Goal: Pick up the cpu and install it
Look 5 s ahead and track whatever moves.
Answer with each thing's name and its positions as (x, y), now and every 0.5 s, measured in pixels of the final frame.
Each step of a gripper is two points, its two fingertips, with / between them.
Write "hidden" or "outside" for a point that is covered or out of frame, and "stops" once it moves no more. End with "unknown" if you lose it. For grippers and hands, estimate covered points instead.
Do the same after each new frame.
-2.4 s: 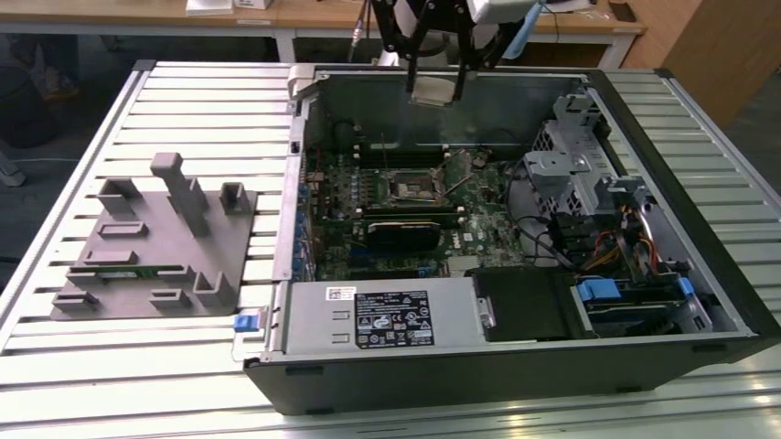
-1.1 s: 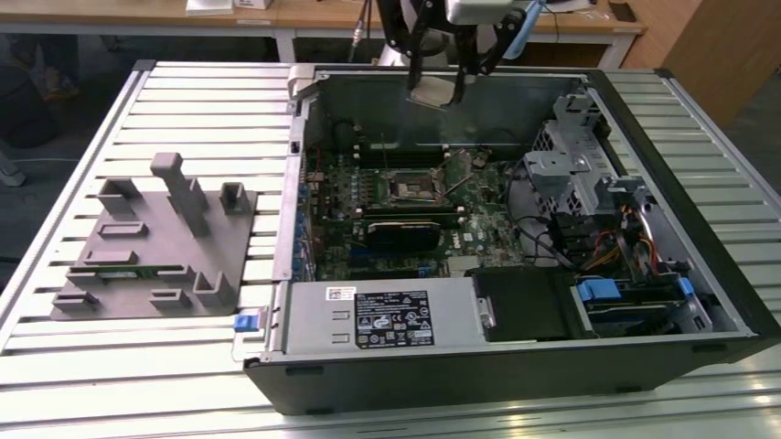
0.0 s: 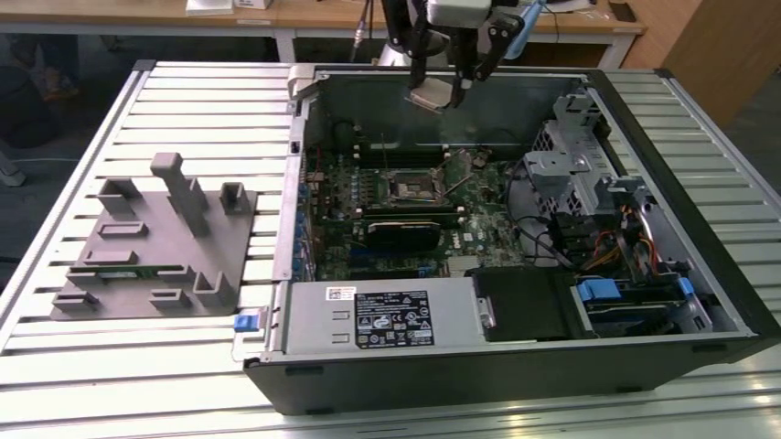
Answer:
silver CPU chip: (431, 94) (430, 95) (430, 96) (429, 98) (428, 100) (428, 101) (427, 103) (427, 105) stops
gripper: (451, 119)/(417, 103) (450, 120)/(418, 103) (449, 122)/(419, 104) (448, 125)/(421, 105) (447, 128)/(422, 106) (446, 130)/(424, 108) (444, 133)/(425, 109) (443, 134)/(426, 109) (442, 134)/(428, 110) (440, 137)/(429, 112) (438, 141)/(430, 115)

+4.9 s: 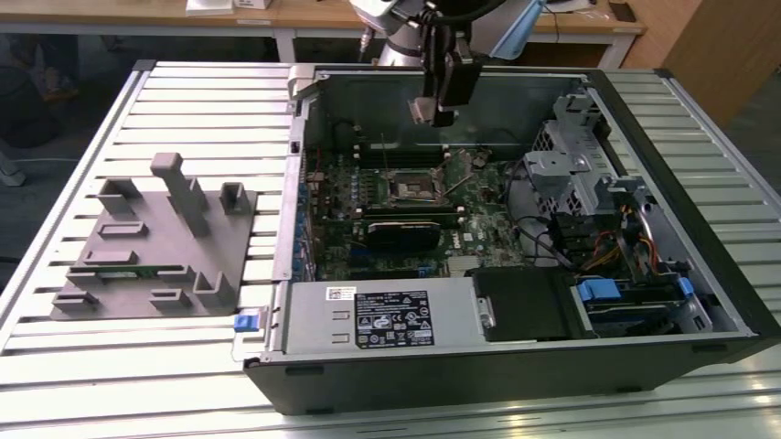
silver CPU chip: (426, 110) (426, 111) (426, 112) (425, 115) (425, 117) (425, 119) (424, 122) (424, 127) (423, 130) stops
gripper: (439, 140)/(430, 114) (436, 141)/(430, 116) (434, 140)/(428, 116) (432, 144)/(428, 119) (432, 145)/(428, 121) (432, 146)/(428, 122) (431, 149)/(427, 124) (430, 153)/(426, 128) (431, 157)/(424, 132) stops

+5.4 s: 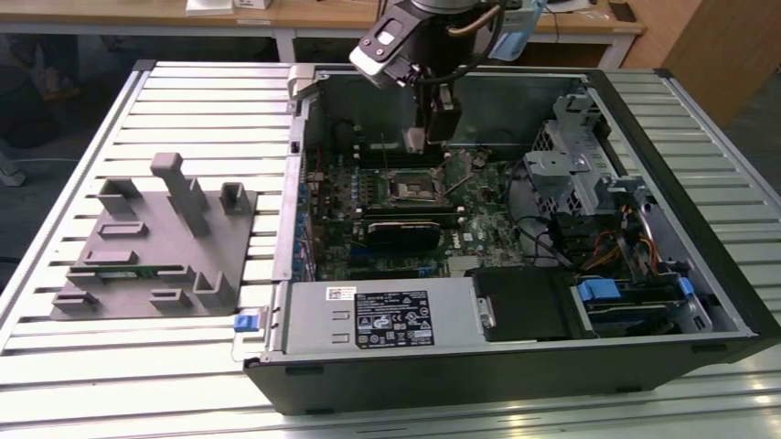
silver CPU chip: (422, 139) (422, 141) (421, 142) (421, 144) (421, 145) (420, 147) (420, 148) (419, 150) (418, 152) stops
gripper: (429, 164)/(423, 140) (429, 165)/(422, 141) (428, 167)/(422, 143) (428, 167)/(422, 144) (428, 168)/(422, 144) (428, 169)/(422, 145) (427, 171)/(421, 147) (426, 173)/(420, 149) (425, 176)/(420, 152) stops

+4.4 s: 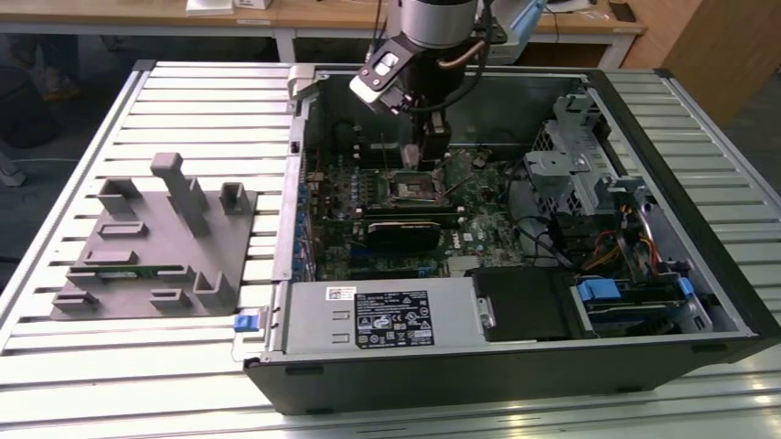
silver CPU chip: (417, 155) (417, 157) (416, 159) (416, 161) (416, 162) (416, 164) (415, 166) (415, 168) (415, 171) stops
gripper: (424, 178)/(419, 155) (424, 180)/(419, 157) (423, 182)/(418, 160) (423, 184)/(418, 161) (423, 184)/(418, 162) (423, 185)/(418, 163) (422, 188)/(418, 165) (421, 189)/(417, 167) (421, 191)/(416, 169) stops

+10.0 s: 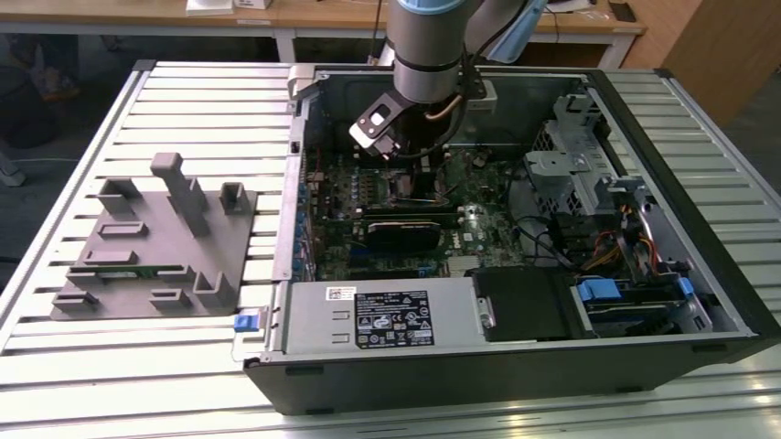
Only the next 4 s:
gripper: (417, 205)/(414, 180) (417, 205)/(414, 180) (417, 205)/(414, 180) (417, 205)/(414, 180) (417, 204)/(414, 179) (418, 201)/(414, 176) (418, 199)/(414, 175) (417, 192)/(415, 179) (416, 187)/(416, 183)

